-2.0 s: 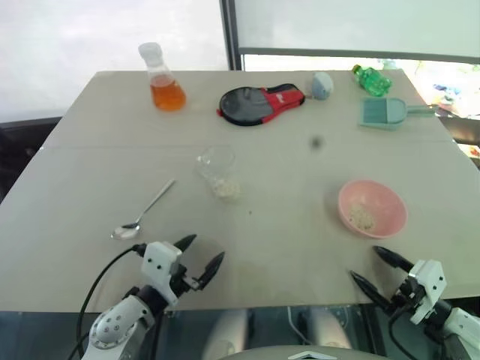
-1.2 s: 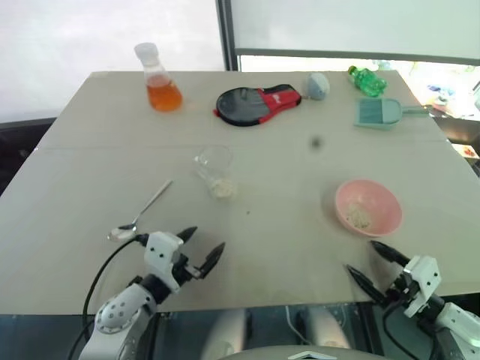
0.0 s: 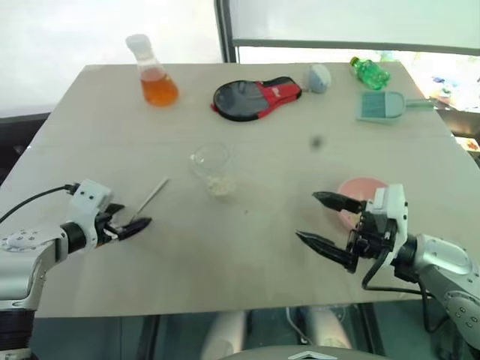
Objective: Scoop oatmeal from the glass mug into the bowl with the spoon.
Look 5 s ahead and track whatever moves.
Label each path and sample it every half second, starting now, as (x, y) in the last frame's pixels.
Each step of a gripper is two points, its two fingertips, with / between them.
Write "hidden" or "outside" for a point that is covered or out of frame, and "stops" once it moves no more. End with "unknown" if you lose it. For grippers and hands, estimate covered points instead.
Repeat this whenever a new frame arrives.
metal spoon: (136, 214) (138, 210) (151, 172) (199, 84) (256, 114) (262, 113) (267, 111) (279, 110) (292, 112) (295, 112) (297, 113)
clear glass mug: (214, 170) (214, 170) (216, 169) (209, 169) (205, 171) (204, 171) (202, 172) (203, 171) (205, 171) (210, 171) (217, 171)
left gripper: (125, 206)/(151, 219) (139, 208)/(147, 212) (149, 175)/(154, 178) (195, 91)/(201, 95) (239, 115)/(245, 120) (191, 99)/(204, 106) (143, 83)/(163, 92) (158, 137)/(175, 147) (179, 153)/(193, 164) (194, 150)/(205, 157) (208, 148)/(214, 151)
right gripper: (295, 232)/(313, 193) (299, 229)/(317, 191) (301, 207)/(320, 172) (298, 125)/(318, 103) (253, 89)/(263, 86) (273, 78)/(282, 76) (293, 67)/(301, 65) (310, 64)/(318, 63) (323, 70)/(330, 69) (326, 71)/(334, 69) (328, 72)/(335, 70)

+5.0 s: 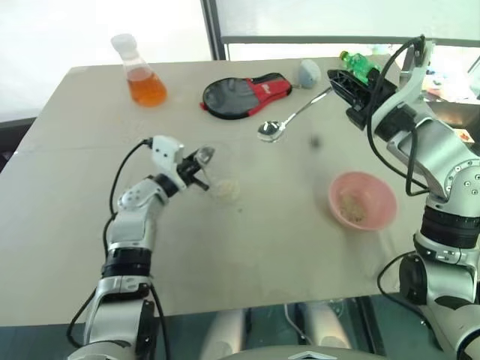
metal spoon: (297, 113) (295, 112) (289, 131) (273, 152) (289, 145) (315, 133) (331, 134) (337, 132) (339, 134) (342, 137) (343, 142)
clear glass mug: (217, 171) (263, 161) (264, 158) (259, 161) (267, 161) (283, 160) (300, 163) (303, 163) (303, 167) (304, 170) (304, 171)
left gripper: (208, 148)/(214, 151) (257, 134)/(262, 138) (264, 130)/(267, 134) (267, 132)/(270, 137) (272, 131)/(275, 136) (283, 129)/(286, 133) (297, 131)/(299, 137) (301, 132)/(302, 137) (300, 136)/(302, 141) (299, 139)/(302, 145) (300, 141)/(303, 146)
right gripper: (328, 72)/(335, 70) (306, 71)/(313, 69) (293, 98)/(300, 96) (277, 120)/(284, 117) (304, 110)/(312, 108) (341, 96)/(348, 94) (365, 98)/(373, 97) (377, 96)/(384, 94) (380, 101)/(387, 99) (385, 108)/(391, 106) (384, 121)/(390, 119)

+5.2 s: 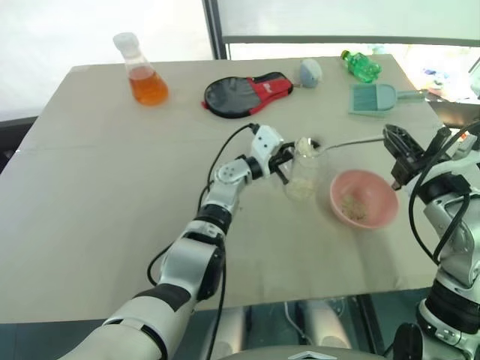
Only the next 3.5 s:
metal spoon: (343, 144) (369, 160) (399, 179) (390, 184) (361, 169) (332, 154) (309, 167) (310, 173)
left gripper: (301, 142)/(303, 147) (301, 143)/(304, 147) (303, 144)/(305, 149) (303, 146)/(306, 150) (298, 146)/(300, 151) (292, 147)/(295, 151) (277, 148)/(281, 155) (245, 151)/(256, 165)
right gripper: (384, 127)/(390, 124) (412, 146)/(418, 144) (435, 159)/(441, 157) (410, 148)/(417, 146) (382, 129)/(389, 127) (354, 110)/(362, 108) (359, 108)/(370, 106) (404, 126)/(415, 126)

